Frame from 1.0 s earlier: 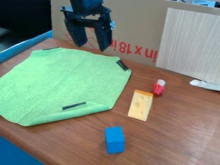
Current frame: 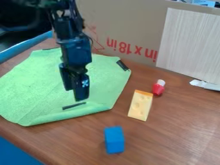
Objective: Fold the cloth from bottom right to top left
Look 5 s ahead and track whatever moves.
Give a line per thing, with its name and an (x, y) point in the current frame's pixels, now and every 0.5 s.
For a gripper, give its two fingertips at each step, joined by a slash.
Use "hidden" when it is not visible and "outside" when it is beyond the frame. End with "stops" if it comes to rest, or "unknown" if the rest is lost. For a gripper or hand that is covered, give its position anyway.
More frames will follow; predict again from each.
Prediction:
green cloth: (61, 85) (61, 85) (61, 85) (61, 85) (61, 84) (61, 82) (61, 76) (61, 72) (57, 65) (53, 61) (50, 63)
black robot gripper: (69, 90)/(81, 100) (70, 90)/(80, 102) (66, 98)/(75, 111) (69, 104)/(75, 111) (71, 109)/(74, 112) (73, 98)/(76, 100) (70, 73)/(73, 75) (57, 57)/(60, 60) (47, 44)/(50, 46) (43, 39)/(46, 41) (44, 39)/(48, 41)

